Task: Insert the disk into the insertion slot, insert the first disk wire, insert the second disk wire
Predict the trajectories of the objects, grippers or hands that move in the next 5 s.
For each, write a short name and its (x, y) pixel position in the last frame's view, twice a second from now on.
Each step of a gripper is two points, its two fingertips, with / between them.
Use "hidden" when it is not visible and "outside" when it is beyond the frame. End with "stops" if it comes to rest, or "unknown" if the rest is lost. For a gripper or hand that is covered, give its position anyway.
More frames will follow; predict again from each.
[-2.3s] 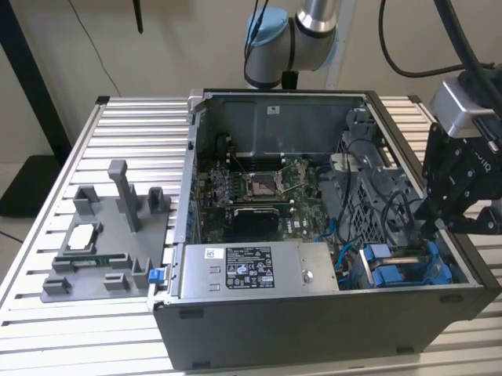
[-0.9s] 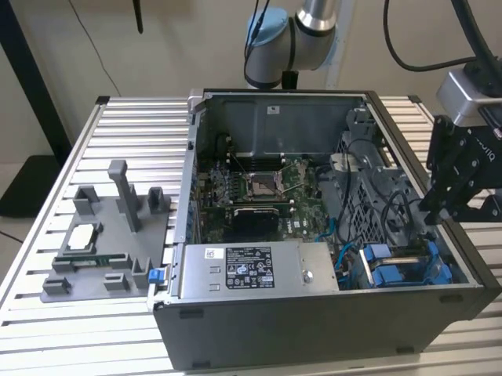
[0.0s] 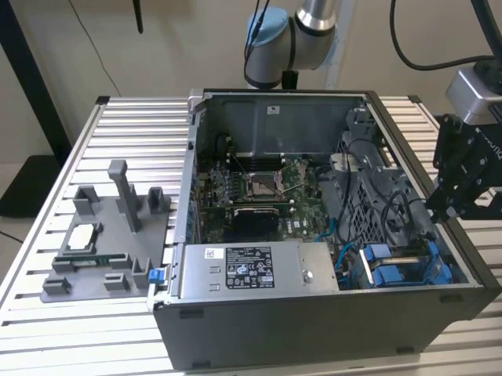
black disk cable: (409, 202) (410, 201) (411, 200) (410, 200) (406, 198) (401, 194) (396, 191) (392, 190) (390, 194) (387, 198) (385, 201)
black two-finger gripper: (435, 220)/(430, 211) (436, 219)/(431, 209) (437, 218)/(432, 208) (436, 218)/(431, 208) (431, 216)/(426, 207) (423, 214)/(418, 205) (415, 212)/(411, 203) (408, 213)/(404, 203) (403, 218)/(400, 209) (398, 224)/(395, 214) (395, 228)/(392, 219)

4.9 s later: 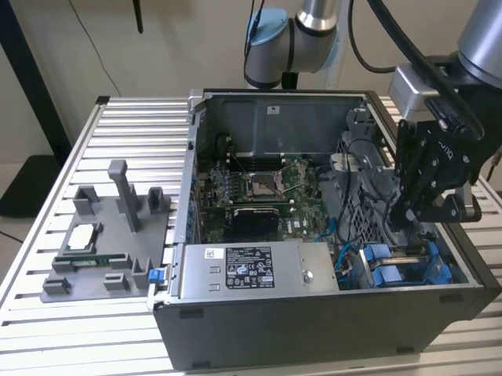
black disk cable: (385, 201) (384, 204) (385, 207) (386, 209) (387, 211) (387, 212) stops
black two-finger gripper: (395, 228)/(391, 219) (396, 230)/(392, 221) (397, 234)/(394, 225) (399, 238)/(396, 229) (401, 242)/(398, 232) (402, 244)/(398, 235) (402, 245)/(398, 236) (402, 246)/(398, 237) stops

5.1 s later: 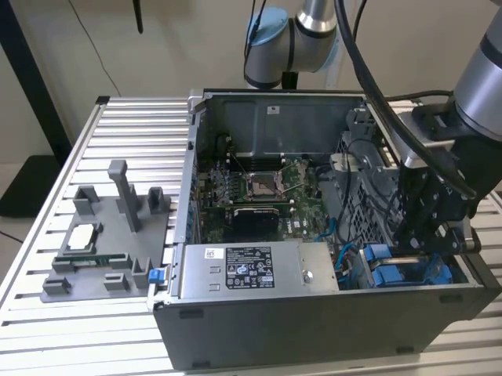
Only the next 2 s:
black two-finger gripper: (400, 250)/(397, 240) (406, 244)/(401, 228) (414, 232)/(408, 218) (419, 223)/(413, 209) (424, 215)/(418, 201)

